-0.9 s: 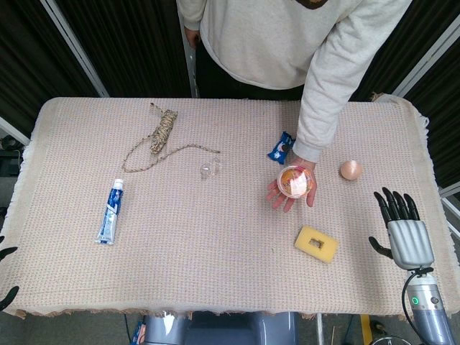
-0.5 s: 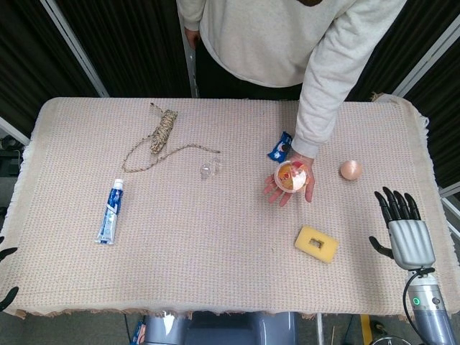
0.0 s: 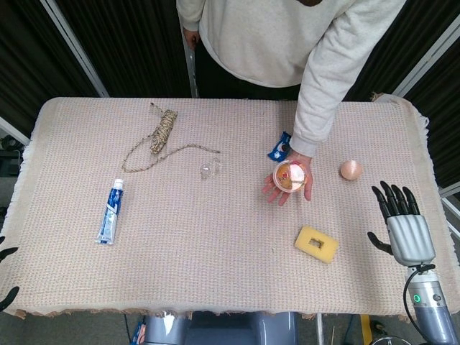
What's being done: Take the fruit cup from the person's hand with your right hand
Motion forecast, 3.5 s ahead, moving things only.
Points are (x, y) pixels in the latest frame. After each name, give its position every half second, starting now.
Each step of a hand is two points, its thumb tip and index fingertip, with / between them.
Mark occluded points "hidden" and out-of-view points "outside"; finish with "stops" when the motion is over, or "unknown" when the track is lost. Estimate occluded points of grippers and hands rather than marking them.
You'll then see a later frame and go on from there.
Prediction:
fruit cup: (290, 176) (289, 177) (290, 179) (291, 182) (289, 180) (317, 178) (337, 186) (339, 194)
right robot hand: (369, 233)/(373, 187) (333, 215)/(330, 164) (300, 207)/(291, 165) (294, 203)/(288, 165) (289, 198)/(284, 162) (316, 195)/(313, 157) (335, 203)/(333, 165) (336, 212)/(333, 174)
human hand on the right: (308, 200)/(280, 206) (308, 201)/(279, 206) (309, 202)/(281, 208) (309, 205)/(281, 212) (306, 207)/(276, 214) (305, 202)/(272, 209) (308, 195)/(274, 203) (310, 192)/(276, 200)
human hand on the left: (197, 42)/(193, 50) (196, 42)/(193, 50) (195, 44)/(192, 52) (194, 45)/(191, 53) (194, 48)/(190, 55) (193, 52)/(190, 60) (192, 55)/(189, 63) (190, 56)/(188, 63)

